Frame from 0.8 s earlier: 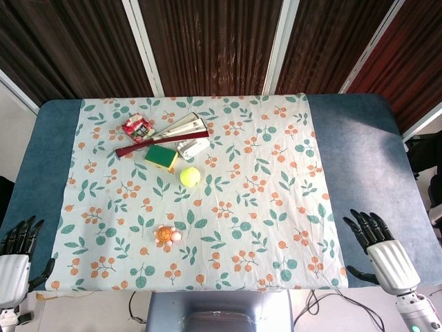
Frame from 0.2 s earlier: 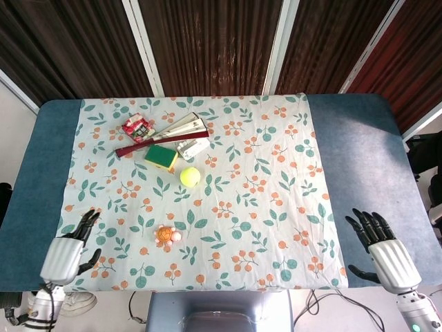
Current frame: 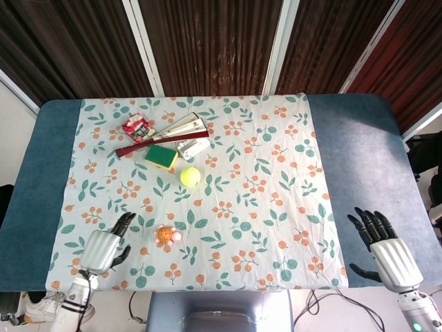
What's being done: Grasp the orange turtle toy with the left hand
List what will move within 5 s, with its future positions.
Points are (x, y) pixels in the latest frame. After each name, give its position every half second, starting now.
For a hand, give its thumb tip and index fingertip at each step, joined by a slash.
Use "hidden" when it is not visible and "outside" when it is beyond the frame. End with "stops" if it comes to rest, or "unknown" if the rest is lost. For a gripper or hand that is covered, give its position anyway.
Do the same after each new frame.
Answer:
orange turtle toy: (166, 235) (166, 235) (167, 237) (168, 236) (173, 234) (176, 234) (175, 233) (173, 233) (173, 234) (173, 237) (172, 238)
left hand: (129, 246)/(135, 214) (154, 246)/(162, 225) (160, 245)/(165, 227) (162, 242)/(166, 226) (163, 241)/(169, 223) (165, 242)/(175, 222) (169, 241)/(178, 223) (171, 239)/(177, 224) (170, 241)/(179, 220) (161, 249)/(175, 220) (153, 254)/(169, 223)
right hand: (349, 265)/(347, 215) (354, 264)/(354, 214) (356, 264)/(357, 214) (357, 265)/(358, 214) (357, 265)/(357, 215) (356, 266)/(357, 215) (358, 266)/(359, 215) (359, 266)/(361, 215) (358, 267)/(359, 215) (357, 267)/(357, 216) (356, 267)/(356, 216)

